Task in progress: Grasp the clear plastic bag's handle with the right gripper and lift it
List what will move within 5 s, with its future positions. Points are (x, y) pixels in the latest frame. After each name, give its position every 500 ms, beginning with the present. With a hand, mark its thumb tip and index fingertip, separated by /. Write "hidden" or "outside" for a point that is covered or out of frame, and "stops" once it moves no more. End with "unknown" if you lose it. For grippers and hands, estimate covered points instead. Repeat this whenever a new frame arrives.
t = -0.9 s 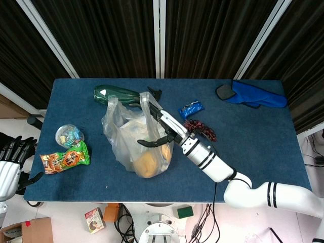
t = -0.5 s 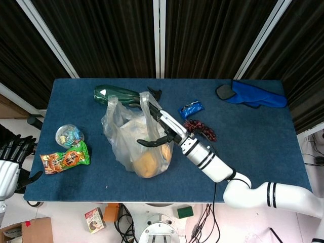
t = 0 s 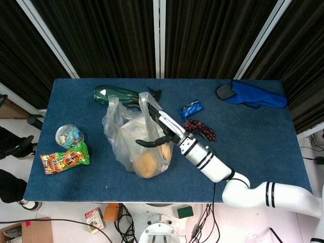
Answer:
left robot hand: (33, 137)/(7, 96) (72, 109)/(48, 62) (103, 111)/(91, 62) (118, 111)/(109, 58) (121, 109)/(110, 54) (119, 103)/(107, 49) (121, 99)/(107, 45) (127, 97)/(114, 44) (131, 98)/(118, 45) (127, 94)/(115, 41) (133, 96)/(121, 42)
right robot hand: (136, 141)/(127, 105) (134, 142)/(124, 106) (133, 141)/(124, 106) (133, 140)/(124, 105) (132, 141)/(123, 108) (130, 145)/(119, 113) (125, 146)/(114, 117) (117, 148)/(105, 118) (111, 149)/(99, 118) (110, 150)/(97, 121) (107, 149)/(94, 120)

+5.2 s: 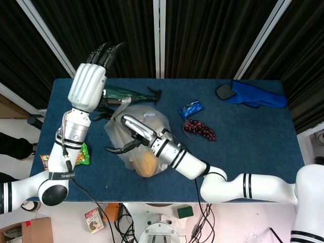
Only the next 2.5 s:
left robot hand: (136, 98)/(125, 43) (131, 96)/(120, 41) (121, 98)/(114, 45) (95, 96)/(88, 43) (64, 91)/(45, 38) (55, 93)/(31, 44)
right robot hand: (105, 148)/(93, 120) (105, 146)/(102, 136) (108, 142)/(112, 141) (110, 139)/(113, 138) (107, 129)/(108, 127) (103, 113)/(101, 111)

